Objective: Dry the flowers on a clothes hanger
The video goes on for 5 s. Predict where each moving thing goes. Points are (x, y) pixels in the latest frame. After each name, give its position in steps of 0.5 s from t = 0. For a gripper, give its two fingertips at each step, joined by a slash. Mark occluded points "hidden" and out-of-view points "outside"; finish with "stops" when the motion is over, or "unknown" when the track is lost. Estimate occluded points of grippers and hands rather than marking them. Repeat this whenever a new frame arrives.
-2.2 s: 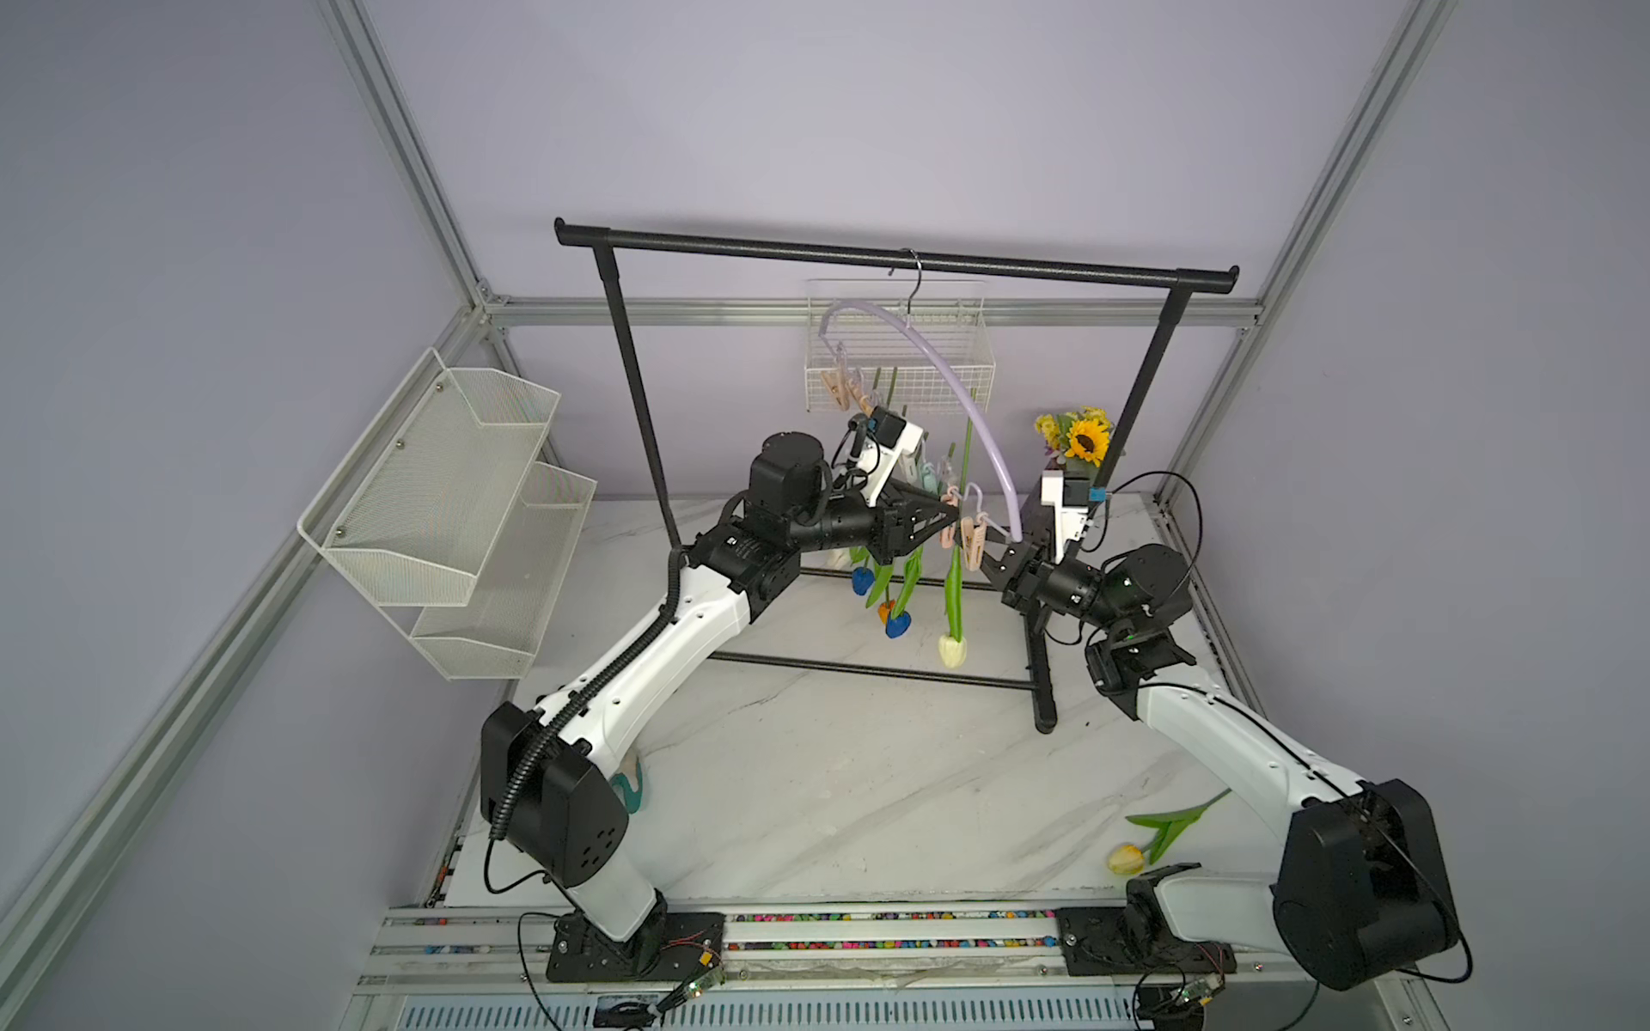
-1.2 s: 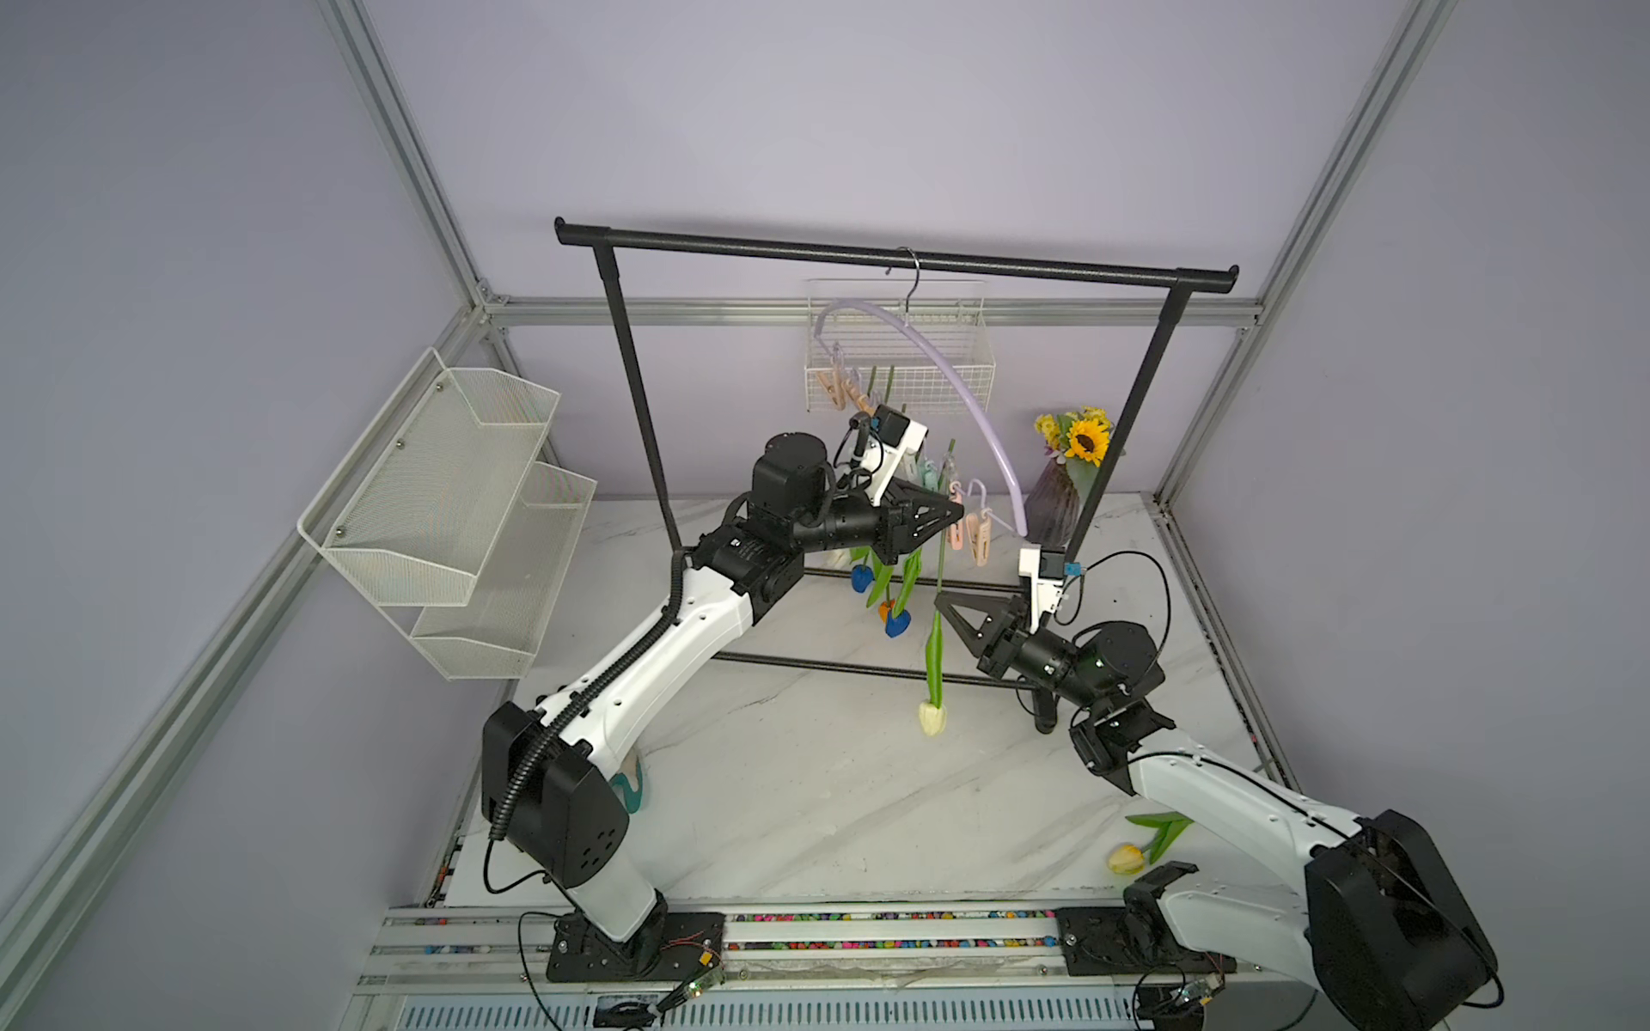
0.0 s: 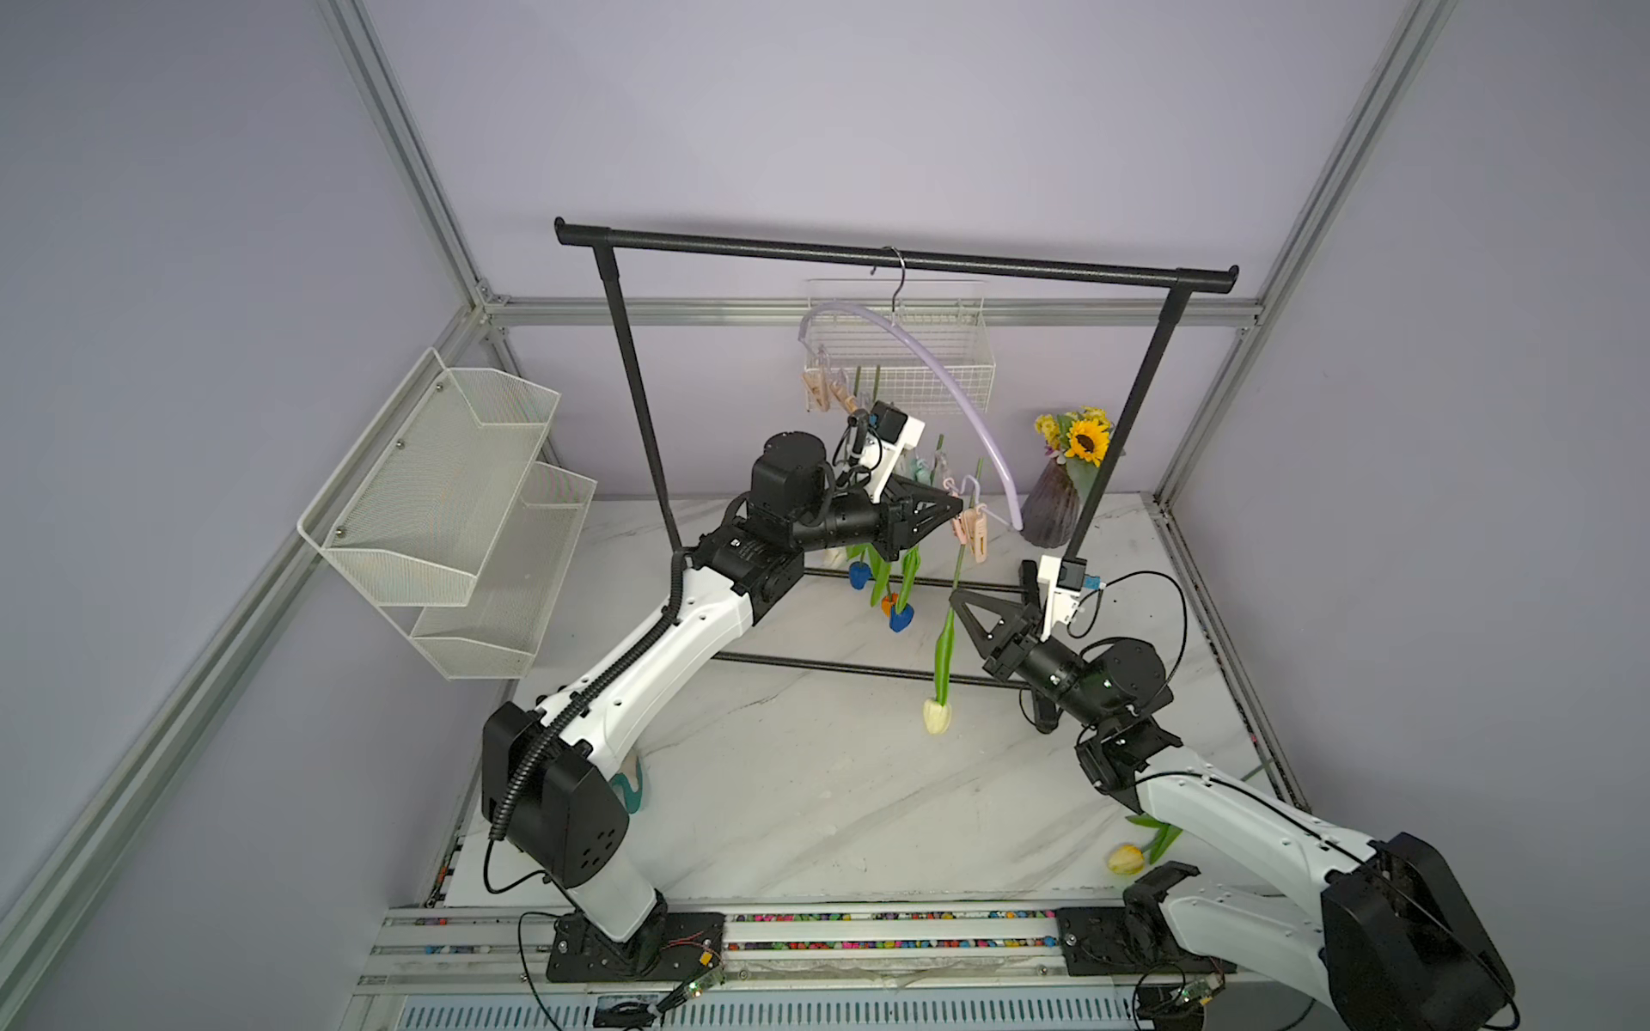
white tulip: (946, 647) (942, 648) (938, 644) (941, 623) (946, 599) (935, 580) (920, 579) stops
robot's left gripper: (955, 499)/(959, 503) (955, 499)/(960, 503) (951, 494)/(968, 509) (948, 489)/(972, 511) (938, 483)/(964, 508) (917, 495)/(946, 521) (884, 544)/(918, 573) (867, 568)/(903, 597) stops
robot's right gripper: (954, 595)/(954, 595) (946, 602)/(946, 601) (945, 598)/(945, 598) (947, 598)/(948, 597) (951, 590)/(966, 585) (992, 599)/(1020, 606) (1067, 646)/(1108, 673) (1145, 705)/(1180, 751) (1195, 752)/(1223, 803) (1206, 774)/(1225, 817) (1210, 780)/(1225, 813)

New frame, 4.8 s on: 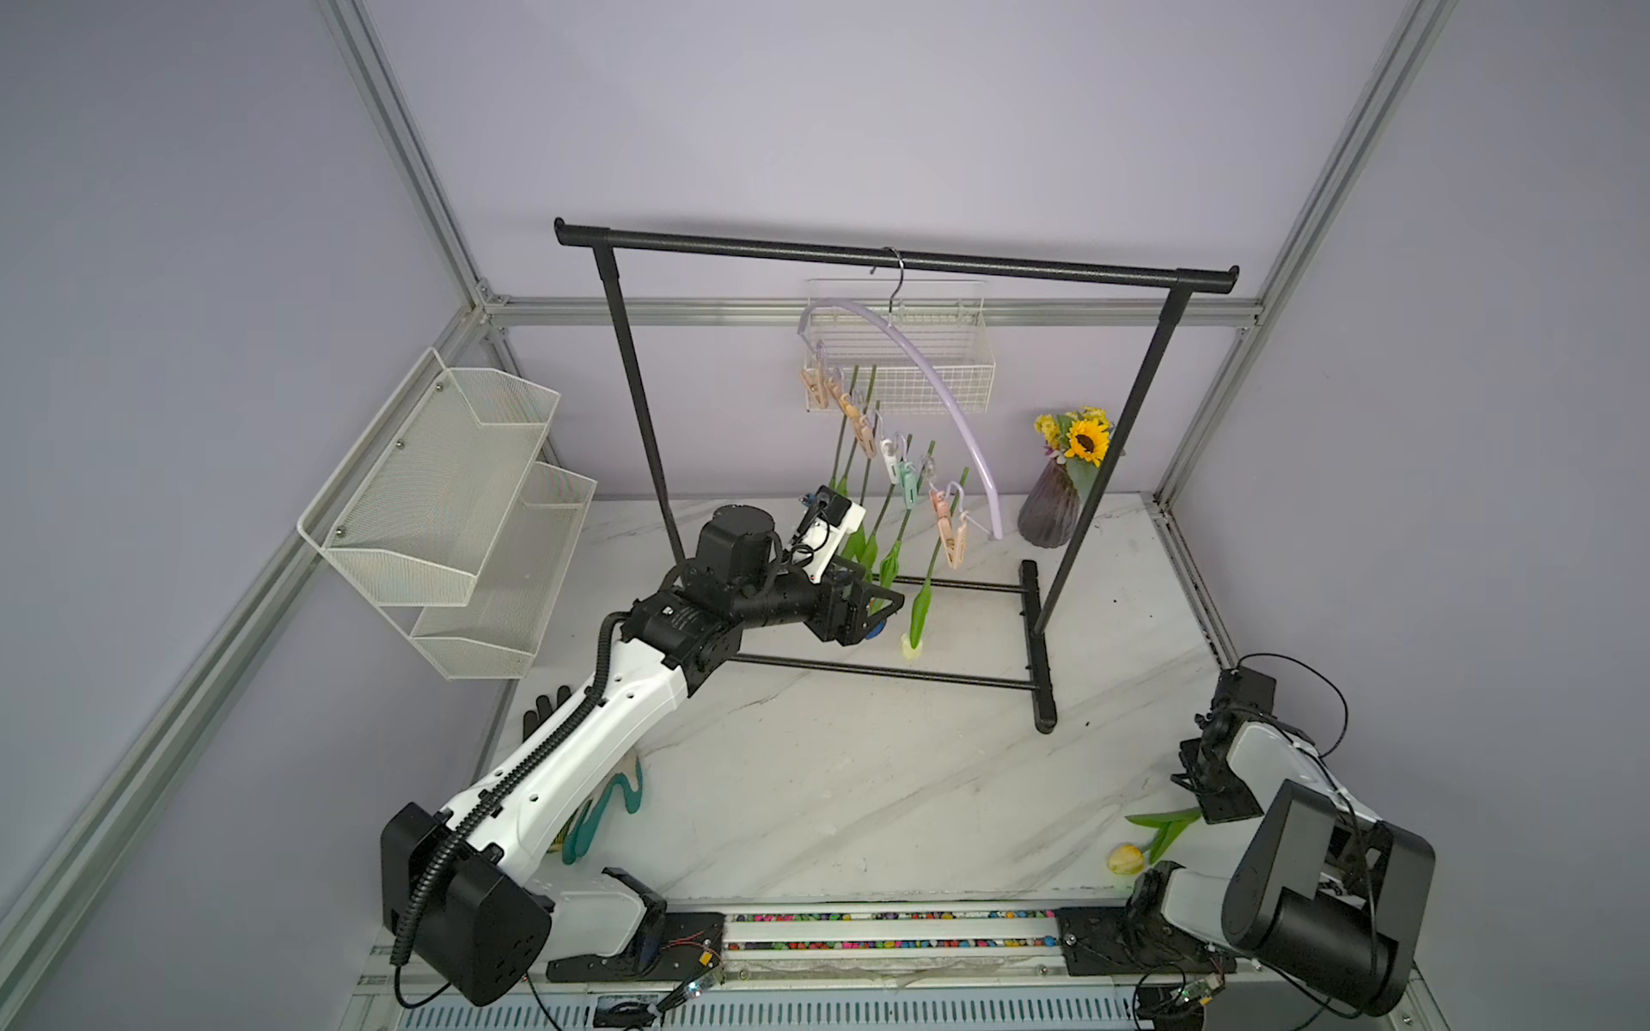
yellow tulip: (1173, 827) (1173, 825) (1142, 781) (1134, 732) (1129, 653) (1107, 610) (1063, 604) (1023, 602) (1003, 605) stops
robot's left gripper: (866, 572)/(902, 600) (866, 572)/(902, 600) (865, 572)/(902, 600) (866, 564)/(903, 593) (865, 559)/(903, 588) (867, 549)/(904, 579) (880, 520)/(917, 550) (903, 515)/(936, 538) (925, 517)/(957, 537) (941, 523)/(972, 542) (952, 519)/(982, 537)
robot's right gripper: (1212, 781)/(1227, 818) (1215, 782)/(1222, 798) (1206, 768)/(1207, 771) (1193, 695)/(1195, 697) (1166, 603)/(1167, 604) (1145, 533)/(1146, 533) (1079, 530)/(1080, 530) (1039, 536)/(1040, 535) (1014, 543)/(1015, 542) (1005, 543)/(1005, 542) (1000, 545)/(1001, 543)

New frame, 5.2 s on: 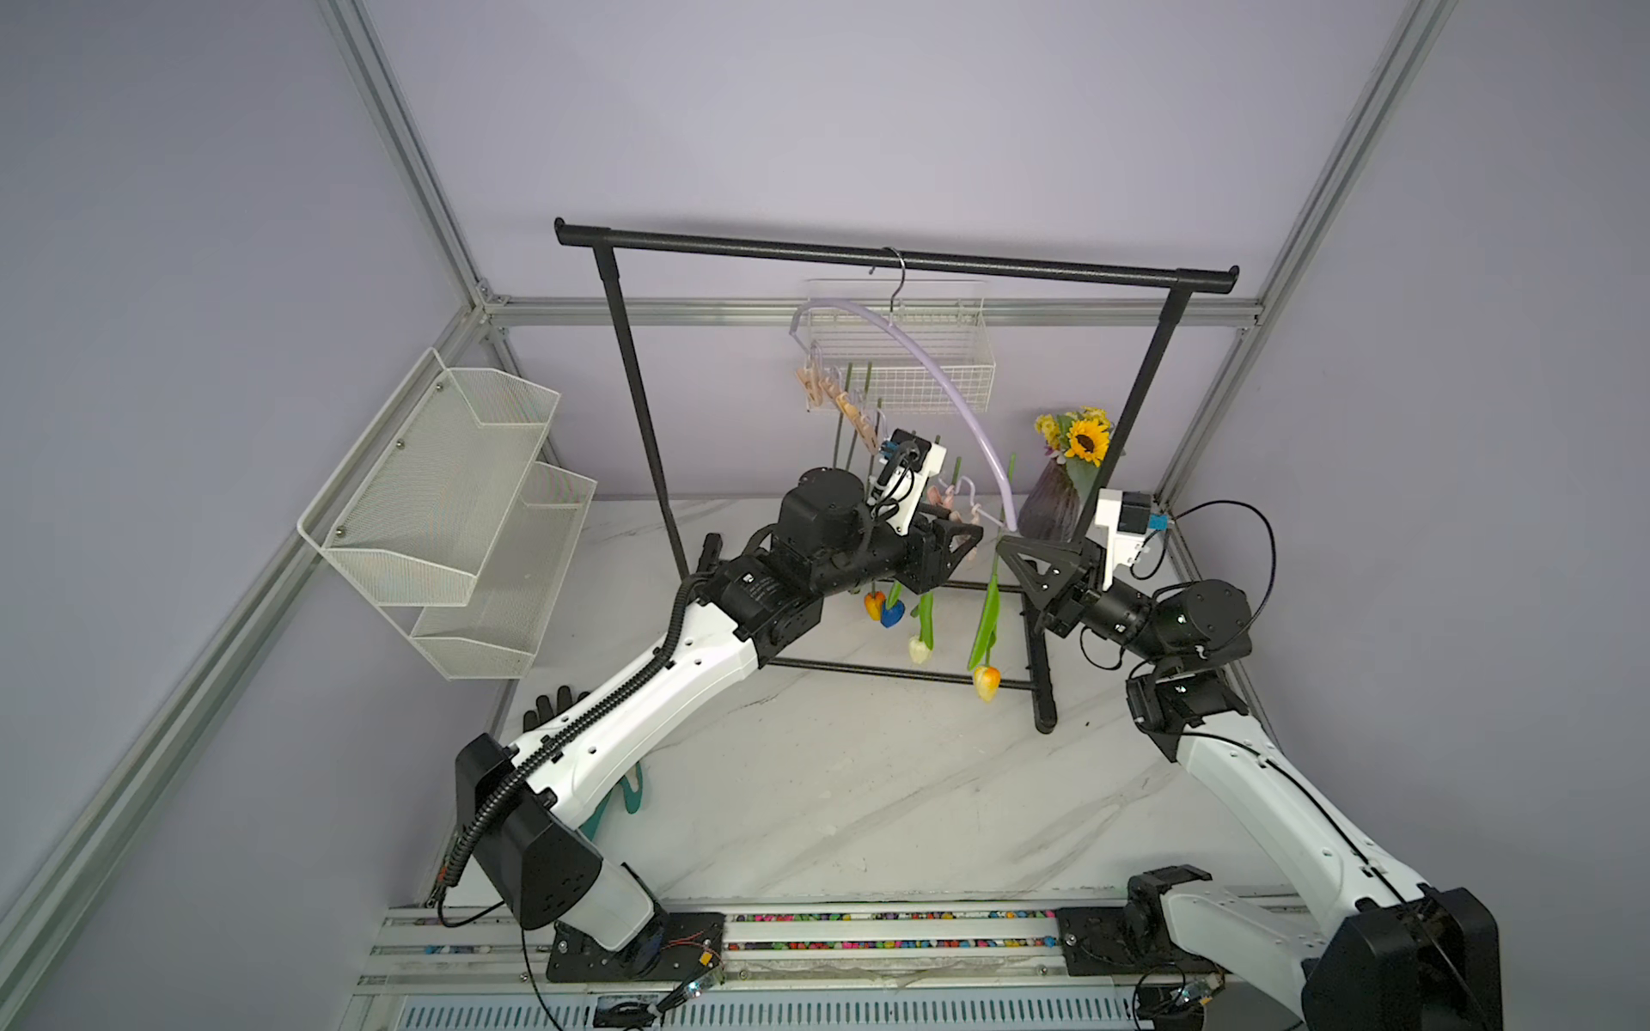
yellow tulip: (990, 606) (987, 606) (985, 606) (986, 606) (987, 607) (987, 608) (987, 608) (982, 626) (962, 646) (949, 657) (946, 660)
robot's right gripper: (1000, 544)/(1001, 543) (998, 545)/(999, 544) (995, 546)/(995, 545) (995, 545)/(995, 544) (996, 546)/(997, 545) (996, 547)/(997, 546) (996, 548)/(997, 546) (1008, 556)/(1009, 556) (988, 567)/(988, 566) (968, 577)/(968, 577) (966, 578)/(966, 578)

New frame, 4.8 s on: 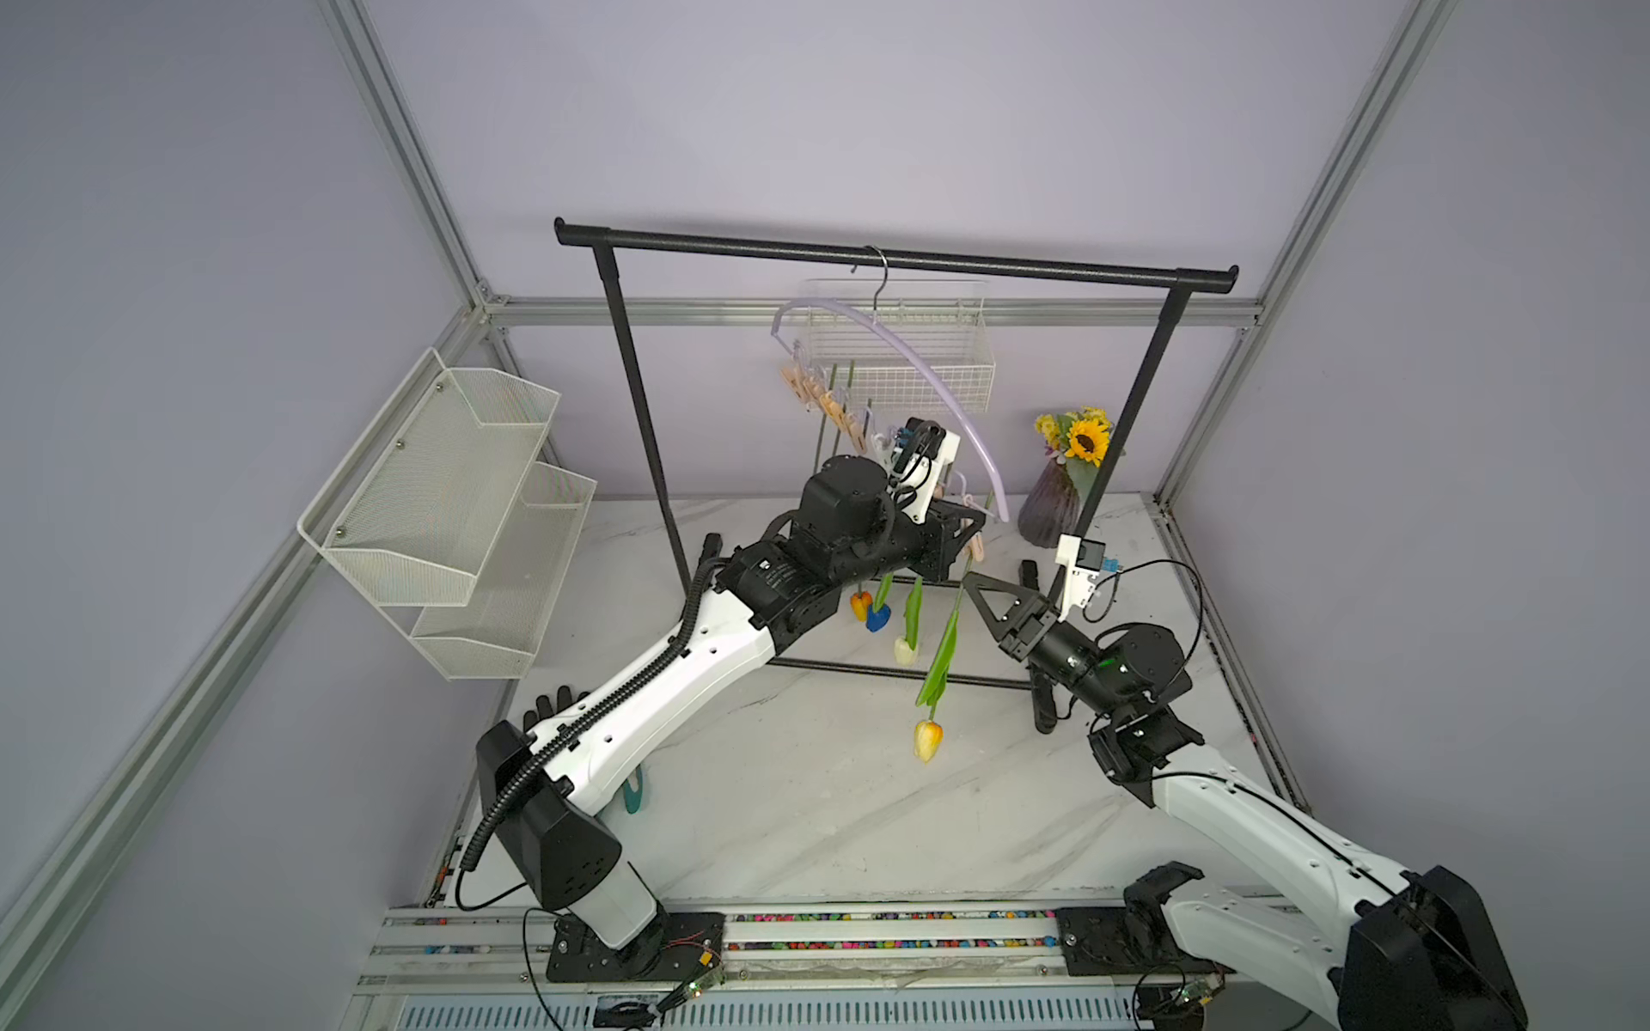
yellow tulip: (946, 660) (946, 660) (946, 662) (944, 665) (947, 661) (944, 633) (928, 609) (933, 627) (939, 601) (935, 609) (920, 616)
robot's left gripper: (973, 513)/(982, 517) (971, 512)/(981, 516) (972, 512)/(981, 516) (973, 511)/(985, 516) (958, 503)/(996, 519) (917, 553)/(965, 584) (850, 550)/(900, 580) (735, 561)/(800, 576) (661, 600)/(736, 601) (613, 661)/(681, 649) (593, 653)/(660, 637)
robot's right gripper: (966, 578)/(967, 578) (967, 579)/(967, 579) (967, 581)/(968, 581) (964, 583)/(964, 583) (964, 583)/(965, 583) (969, 592)/(975, 589) (977, 583)/(993, 575) (1004, 581)/(1046, 578) (1071, 619)/(1141, 638) (1096, 645)/(1160, 673) (1107, 630)/(1171, 658)

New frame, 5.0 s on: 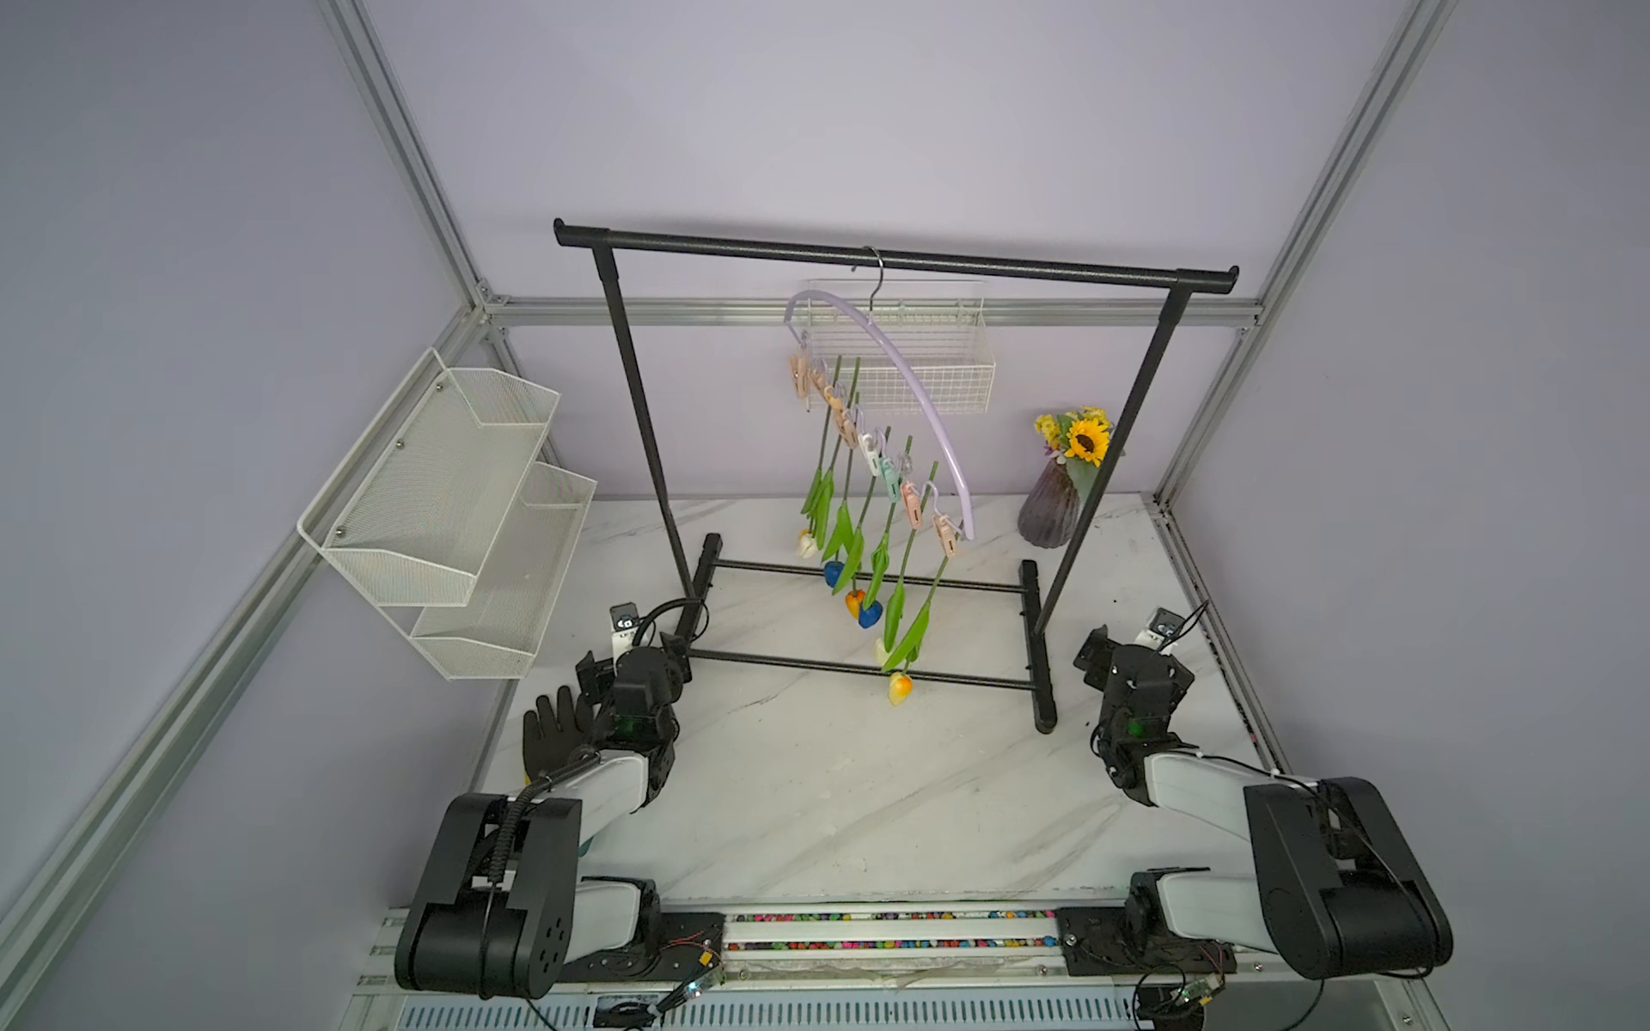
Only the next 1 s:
robot's left gripper: (593, 653)/(660, 637) (611, 654)/(677, 645) (631, 635)/(694, 632)
robot's right gripper: (1107, 630)/(1171, 658) (1090, 639)/(1153, 662) (1058, 632)/(1118, 644)

